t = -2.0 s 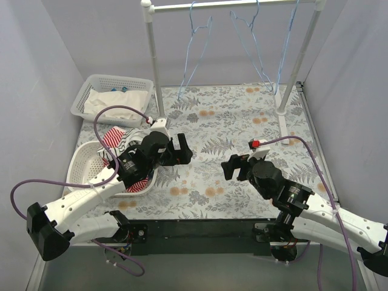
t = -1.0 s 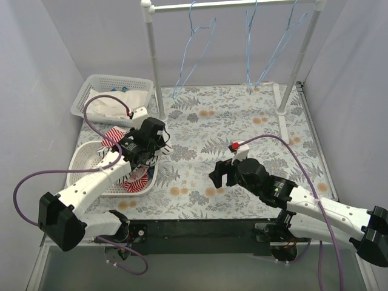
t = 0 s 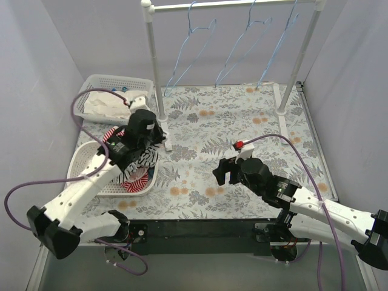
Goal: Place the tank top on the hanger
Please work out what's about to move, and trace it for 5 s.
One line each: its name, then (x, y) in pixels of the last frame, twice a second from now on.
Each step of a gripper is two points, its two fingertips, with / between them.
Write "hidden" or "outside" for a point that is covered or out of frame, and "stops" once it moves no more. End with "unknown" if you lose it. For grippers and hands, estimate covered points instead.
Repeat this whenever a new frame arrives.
black-and-white striped tank top: (136, 155) (127, 123) (175, 110) (210, 137) (204, 159) stops
blue wire hanger: (192, 49) (194, 49) (194, 49) (194, 49) (192, 49) (193, 49) (192, 49) (192, 50) (194, 46) (188, 46) (181, 72)
robot's left gripper: (160, 131)/(161, 130) (119, 43)/(121, 42) (181, 22)/(183, 23) (199, 118)/(200, 117) (174, 167)/(178, 165) (163, 132)/(176, 130) (171, 55)/(187, 56) (186, 50)/(197, 52) (189, 56)/(190, 57) (183, 48)/(185, 48) (174, 86)/(176, 86)
robot's right gripper: (213, 170)/(231, 164) (213, 149)/(232, 143) (223, 127)/(244, 121) (226, 155)/(245, 151) (228, 172)/(241, 173) (227, 165)/(239, 165) (224, 166)/(236, 165) (224, 165)/(235, 163) (224, 163)/(236, 161) (224, 160)/(236, 157) (220, 155)/(232, 152)

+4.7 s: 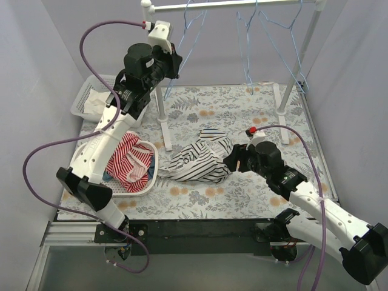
black-and-white striped tank top: (201, 159) (201, 159) (201, 159) (203, 159) (204, 161) (205, 161) (205, 160) (205, 159) (207, 158) (209, 159) (210, 159)
blue wire hanger: (186, 47) (177, 95) (167, 130) (171, 145) (180, 161) (180, 166) (181, 168) (187, 170) (193, 166) (204, 164) (215, 163)
robot's left gripper: (180, 57)/(182, 57) (170, 109)/(171, 110) (157, 139)/(158, 139) (159, 154)/(160, 155) (170, 162)/(171, 163) (168, 171)/(169, 172) (167, 174)/(168, 175) (175, 175)/(176, 176) (182, 170)/(183, 171) (196, 169)/(197, 170) (208, 168)/(209, 168)
robot's right gripper: (224, 159)/(236, 156) (214, 150)/(224, 147) (201, 147)/(209, 145) (217, 148)/(217, 148) (228, 191)/(232, 190) (224, 173)/(231, 171) (229, 163)/(229, 163) (232, 154)/(232, 154) (227, 150)/(227, 150) (231, 154)/(232, 154) (230, 153)/(241, 148)

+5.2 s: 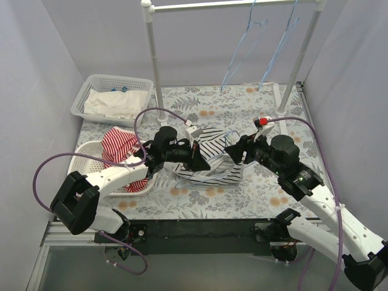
black-and-white striped tank top: (211, 159) (212, 160) (212, 161) (212, 161) (212, 161) (213, 160) (213, 159) (213, 159) (212, 153) (210, 152) (209, 152)
blue wire hanger: (218, 164) (221, 164) (222, 168) (222, 169) (222, 169) (225, 163) (226, 161) (226, 159) (226, 135) (227, 130) (226, 129)
robot's left gripper: (210, 167)/(211, 168) (213, 168)/(213, 169) (192, 153)/(202, 154) (179, 164)/(187, 163) (180, 167)/(187, 166) (182, 166)/(183, 166) (178, 176)/(179, 176) (179, 168)/(181, 168) (187, 148)/(188, 148) (174, 135)/(176, 135) (174, 139)/(176, 139)
robot's right gripper: (225, 147)/(236, 143) (223, 145)/(224, 145) (226, 154)/(227, 154) (225, 155)/(226, 154) (225, 155)/(226, 155) (233, 152)/(234, 152) (239, 148)/(240, 148) (237, 150)/(238, 149) (232, 126)/(233, 125) (232, 111)/(233, 110) (233, 107)/(234, 107)

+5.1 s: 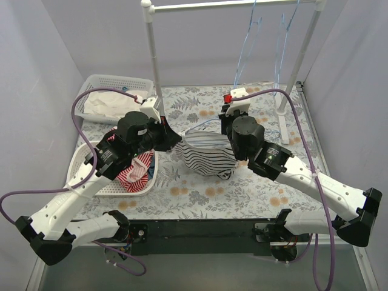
black-and-white striped tank top: (209, 152) (206, 149) (205, 147) (207, 148) (209, 136) (204, 132) (199, 173) (199, 173) (198, 174) (197, 174) (191, 151)
blue wire hanger: (226, 129) (225, 123) (225, 120) (224, 119) (227, 98) (230, 86) (206, 142) (204, 142) (204, 142) (194, 140) (180, 111)
robot's left gripper: (180, 137)/(181, 137) (175, 126)/(176, 126) (173, 135)/(174, 135) (182, 127)/(183, 127) (161, 90)/(177, 92) (138, 64)/(155, 77) (171, 131)/(180, 142) (182, 149)/(188, 155) (184, 159)/(185, 160) (180, 160)/(181, 161) (168, 136)/(169, 137)
robot's right gripper: (225, 109)/(226, 109) (227, 102)/(228, 102) (229, 98)/(230, 98) (216, 102)/(217, 102) (227, 69)/(229, 68) (244, 57)/(245, 57) (209, 117)/(210, 117) (208, 117)/(209, 116) (207, 118)/(208, 118) (200, 129)/(216, 119) (221, 145)/(238, 137)

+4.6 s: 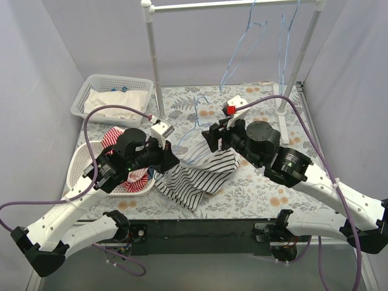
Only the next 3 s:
black-and-white striped tank top: (196, 173) (189, 145) (187, 109) (186, 104) stops
blue wire hanger: (191, 139) (177, 103) (185, 56) (179, 52) (174, 52) stops
robot's left gripper: (178, 159)/(180, 160) (167, 125)/(169, 126) (182, 74)/(185, 74) (183, 66)/(185, 66) (174, 77)/(178, 77) (160, 72)/(187, 74) (171, 124)/(193, 133)
robot's right gripper: (202, 131)/(219, 121) (222, 150)/(238, 143) (220, 160)/(236, 154) (220, 162)/(235, 155) (221, 163)/(236, 156) (220, 163)/(236, 156) (220, 163)/(240, 156)

